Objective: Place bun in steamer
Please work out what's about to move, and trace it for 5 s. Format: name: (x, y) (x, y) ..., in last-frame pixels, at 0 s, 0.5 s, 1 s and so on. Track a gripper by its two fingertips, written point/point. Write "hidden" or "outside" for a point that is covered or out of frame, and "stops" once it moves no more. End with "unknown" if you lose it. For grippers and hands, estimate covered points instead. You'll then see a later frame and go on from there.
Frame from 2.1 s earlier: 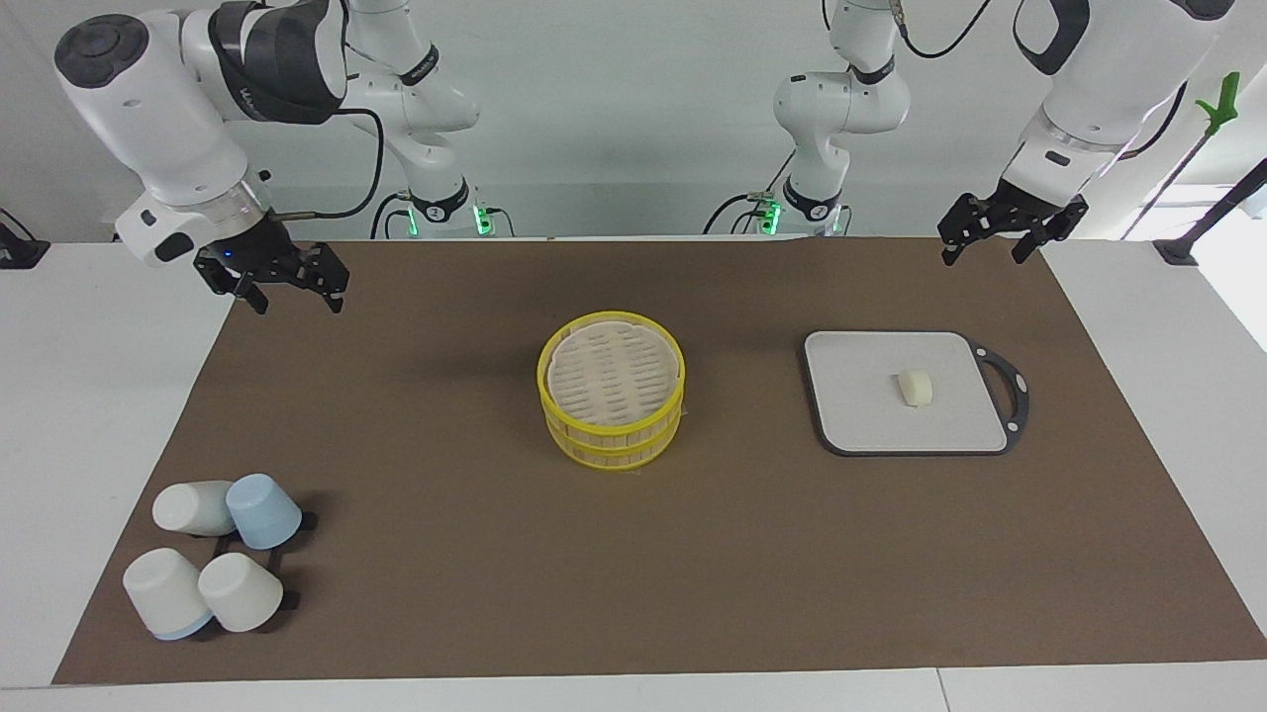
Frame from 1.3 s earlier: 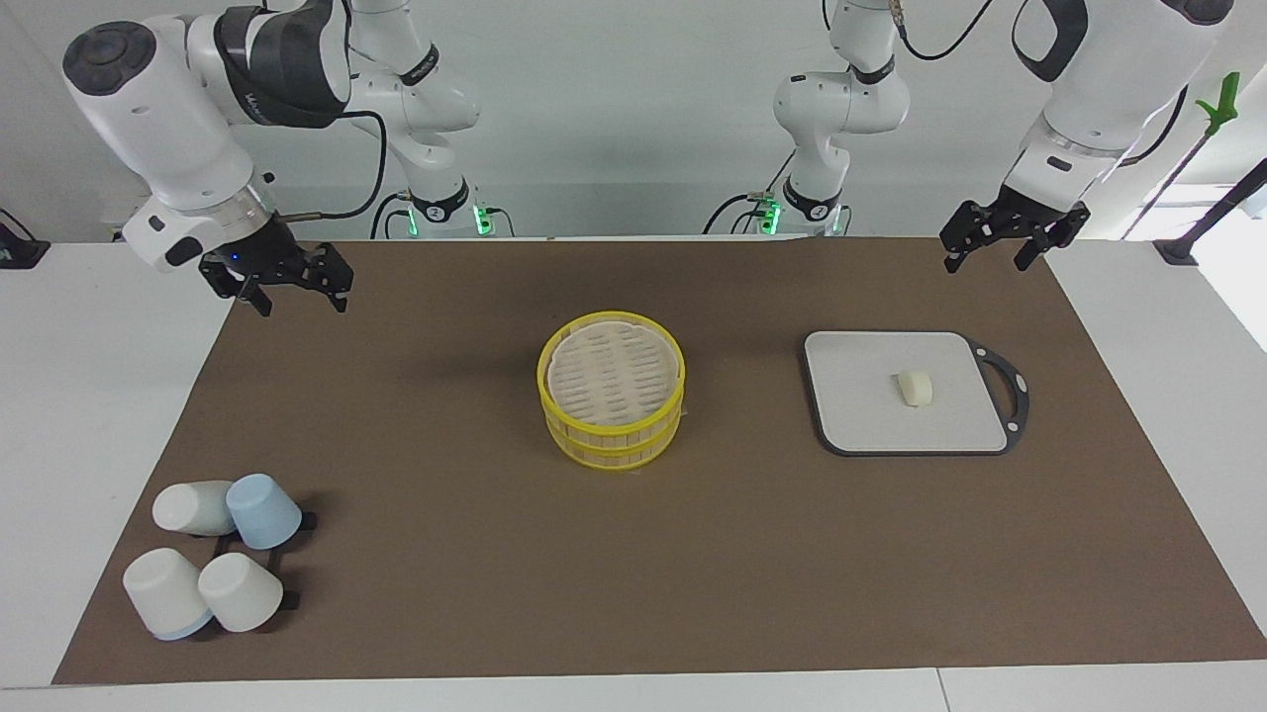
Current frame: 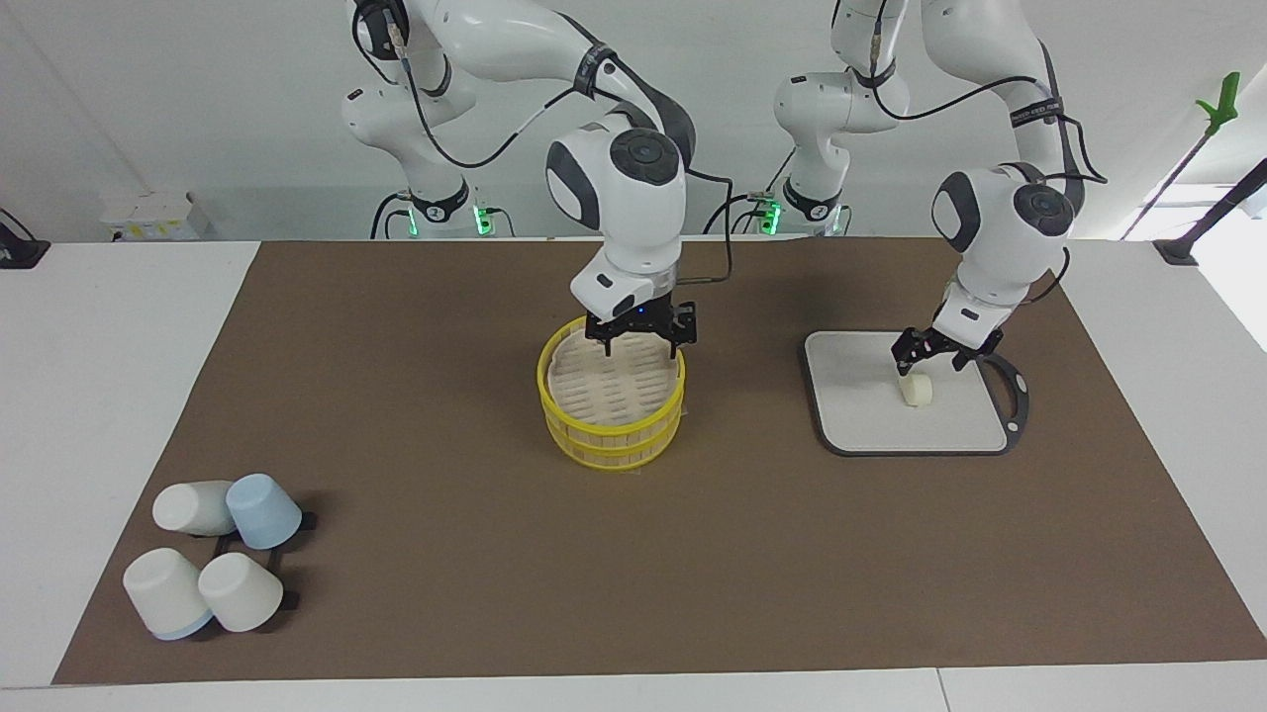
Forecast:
yellow-rimmed steamer lid: (612, 376) (612, 376) (612, 376) (611, 377) (575, 397) (466, 442) (374, 456) (356, 447) (343, 447) (349, 450) (366, 449)
small white bun: (915, 388) (915, 388) (915, 388) (917, 390) (922, 389) (901, 384) (791, 379) (664, 368) (613, 378) stops
robot's left gripper: (905, 371)/(957, 366) (900, 383)/(950, 380) (896, 386)/(946, 384) (901, 392)/(931, 391) (906, 390)/(928, 389) (908, 385)/(928, 384) (767, 386)/(789, 382) (641, 371)/(664, 371) (600, 383)/(621, 384) (592, 391)/(622, 391) (625, 373)/(679, 367)
robot's right gripper: (608, 353)/(667, 356) (636, 367)/(694, 368) (651, 374)/(705, 375) (670, 382)/(683, 382) (652, 398)/(658, 398) (543, 439)/(550, 439) (453, 442)/(460, 442) (443, 441)/(450, 441) (426, 444)/(433, 445) (433, 445)/(439, 445) (443, 448)/(449, 448)

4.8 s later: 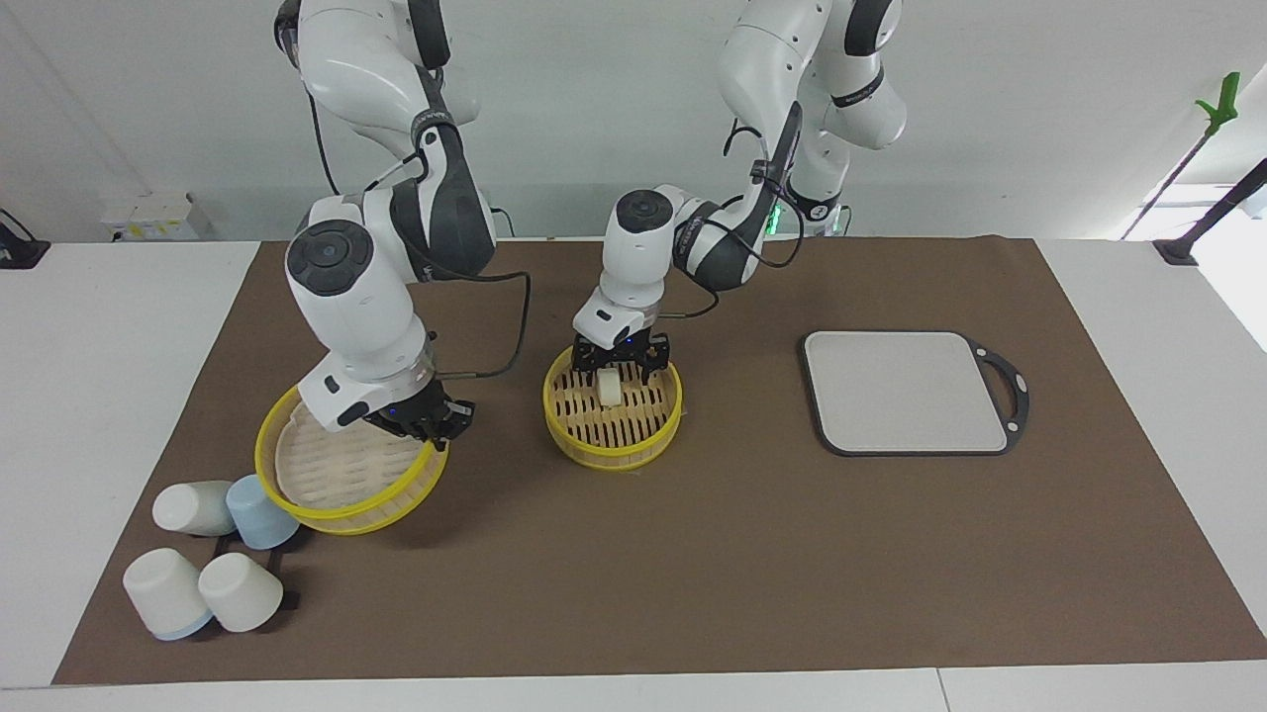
yellow-rimmed steamer lid: (350, 451) (383, 447) (519, 389) (586, 376) (612, 376) stops
robot's left gripper: (592, 386)/(641, 384) (689, 349)/(744, 340) (834, 321)/(889, 310) (919, 291)/(978, 283) (930, 266)/(992, 260) (930, 254)/(994, 248) (942, 259)/(1007, 253) stops
robot's right gripper: (434, 446)/(441, 446) (465, 444)/(471, 444) (597, 396)/(603, 397) (654, 387)/(660, 388) (679, 386)/(685, 387) stops

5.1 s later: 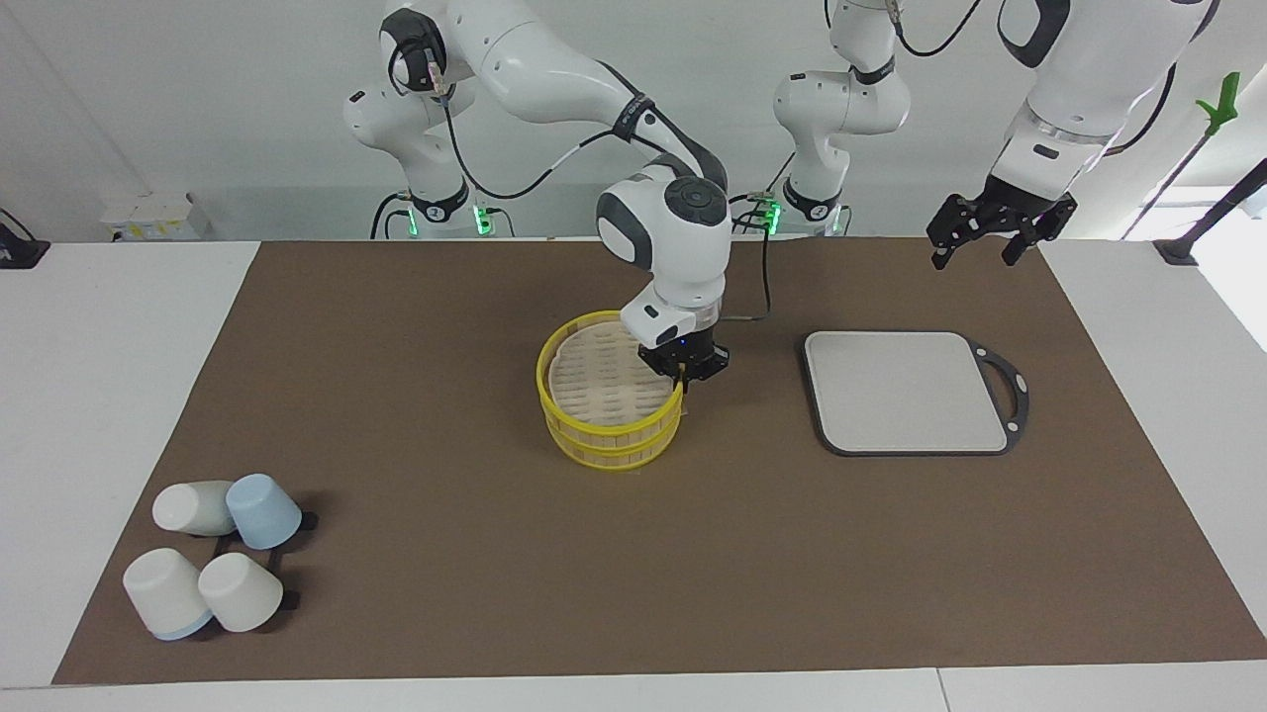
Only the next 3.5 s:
robot's right gripper: (678, 390)/(683, 391) (669, 387)/(694, 390) (568, 392)/(633, 393) (348, 407)/(422, 402) (290, 362)/(360, 364) (286, 324)/(355, 325) (253, 319)/(322, 319) (252, 320)/(322, 320)

